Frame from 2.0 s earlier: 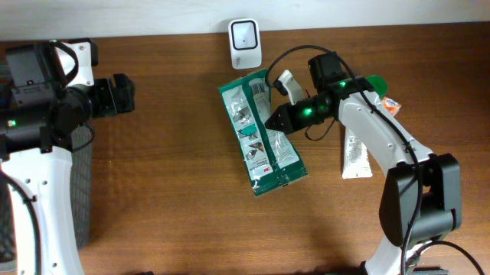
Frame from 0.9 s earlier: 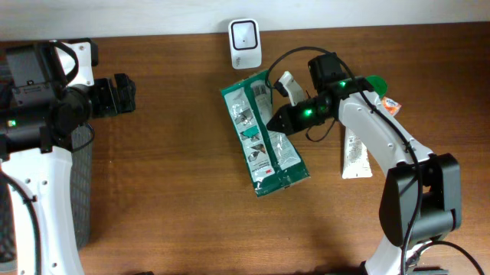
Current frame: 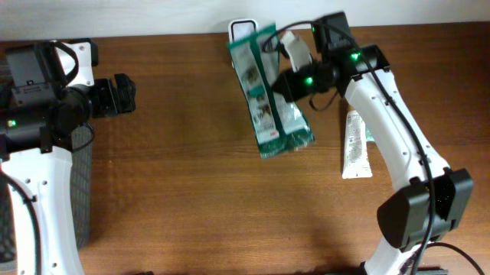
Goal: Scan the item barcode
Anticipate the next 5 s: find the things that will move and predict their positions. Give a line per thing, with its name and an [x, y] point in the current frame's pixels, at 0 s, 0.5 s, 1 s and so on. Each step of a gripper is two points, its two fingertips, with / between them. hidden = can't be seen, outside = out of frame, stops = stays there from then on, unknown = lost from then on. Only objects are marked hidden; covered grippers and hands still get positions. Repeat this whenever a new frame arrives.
green and white pouch: [270, 91] [246, 83] [249, 85] [249, 54] [261, 31] [281, 35] [281, 40] [282, 41] [287, 51] [322, 91] [380, 125]
robot's right gripper: [273, 87]/[273, 87] [247, 80]/[248, 80] [253, 84]/[254, 84] [265, 77]/[265, 77] [268, 34]/[268, 34] [278, 45]/[278, 45] [280, 44]/[280, 44] [278, 45]/[278, 45] [282, 47]/[282, 47] [333, 94]/[333, 94] [404, 121]/[405, 121]

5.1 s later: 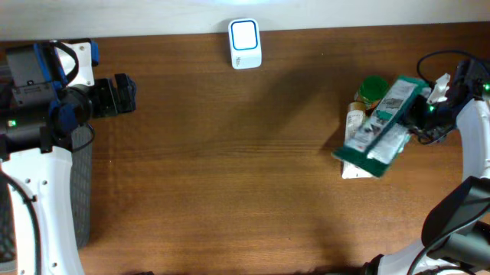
robot's left gripper: [89, 91]/[133, 86] [89, 91]/[133, 86] [90, 91]/[133, 86] [89, 91]/[133, 86] [89, 91]/[133, 86] [89, 91]/[133, 86] [90, 91]/[133, 86] [90, 91]/[133, 86] [89, 91]/[133, 86] [91, 96]/[135, 90] [96, 115]/[138, 109]
robot's right gripper: [398, 120]/[407, 126] [370, 107]/[404, 119] [331, 107]/[369, 104] [330, 107]/[368, 105] [318, 91]/[360, 76] [335, 143]/[379, 124] [329, 167]/[371, 149] [322, 174]/[360, 158] [320, 177]/[357, 162] stops

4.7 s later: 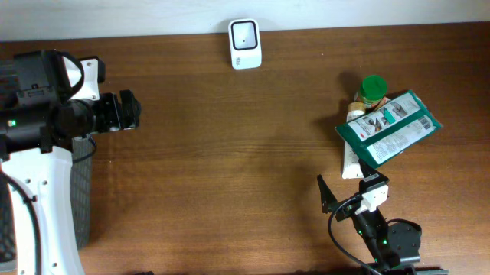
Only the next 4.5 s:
robot's left gripper: [97, 113]/[139, 106] [93, 103]/[138, 101] [107, 134]/[153, 139] [120, 151]/[163, 155] [126, 166]/[167, 170] [119, 162]/[164, 167] [133, 171]/[175, 177] stops

